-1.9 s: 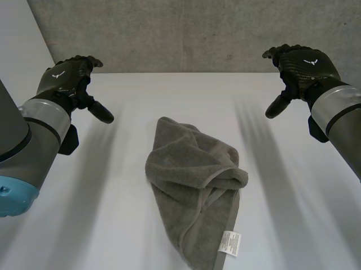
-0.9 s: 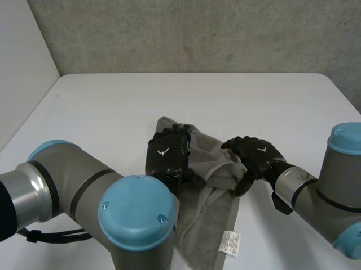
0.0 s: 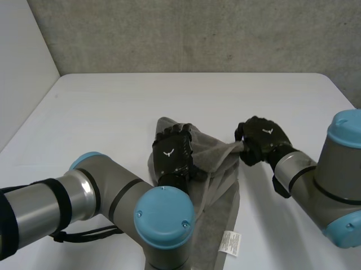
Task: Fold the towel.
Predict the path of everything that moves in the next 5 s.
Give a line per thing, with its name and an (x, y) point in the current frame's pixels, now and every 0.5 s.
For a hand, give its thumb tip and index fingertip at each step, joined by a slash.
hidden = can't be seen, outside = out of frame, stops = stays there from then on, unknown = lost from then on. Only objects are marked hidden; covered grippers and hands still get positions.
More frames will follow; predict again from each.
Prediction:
grey towel: (197, 184) (215, 160) (209, 168) (201, 178) (202, 181) (218, 168) (220, 158) (211, 157) (207, 160) stops
left robot hand: (205, 177)/(189, 126) (157, 145)/(135, 98) (173, 164)/(159, 113) (193, 185)/(186, 130) (200, 195)/(195, 139) (183, 172)/(175, 126) (159, 139)/(155, 103) (147, 142)/(151, 107) (141, 167)/(142, 128) (138, 174)/(131, 142) (139, 157)/(139, 141)
right robot hand: (244, 156)/(237, 140) (260, 117)/(253, 105) (252, 133)/(243, 122) (242, 152)/(233, 141) (244, 150)/(236, 138) (270, 111)/(262, 97) (274, 105)/(266, 93) (265, 119)/(257, 108) (259, 127)/(250, 116) (255, 131)/(248, 121) (258, 133)/(249, 124)

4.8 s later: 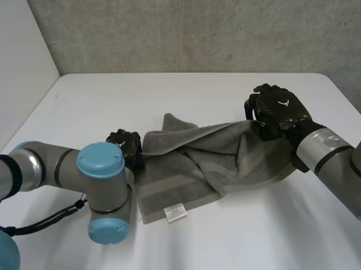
grey towel: (208, 161) (208, 162) (190, 57) (184, 78) (182, 130) (182, 140) (182, 142) (182, 143) (182, 142) (183, 140) (186, 136)
left robot hand: (140, 166)/(139, 148) (136, 141)/(139, 128) outside outside (125, 179)/(136, 151) (118, 182)/(127, 153) (108, 177)/(120, 157) (121, 193)/(134, 159) (118, 185)/(130, 158) (117, 175)/(125, 160) (104, 164)/(112, 150)
right robot hand: (257, 130)/(249, 119) (260, 140)/(249, 131) outside outside (267, 175)/(244, 136) (265, 164)/(255, 148) (276, 156)/(269, 146) (277, 153)/(271, 144) (277, 154)/(270, 145) (276, 154)/(270, 145) (281, 154)/(274, 144)

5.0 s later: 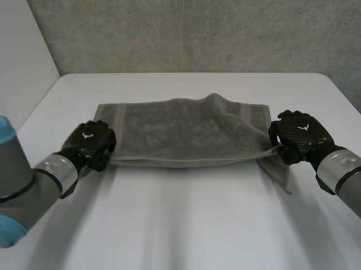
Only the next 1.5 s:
grey towel: (186, 136) (186, 144) (183, 143) (182, 139)
left robot hand: (104, 164)/(112, 150) (91, 155)/(98, 142) (78, 150)/(85, 138) (80, 155)/(86, 143)
right robot hand: (281, 154)/(274, 144) (254, 176)/(245, 157) (272, 181)/(263, 161) (281, 162)/(275, 152)

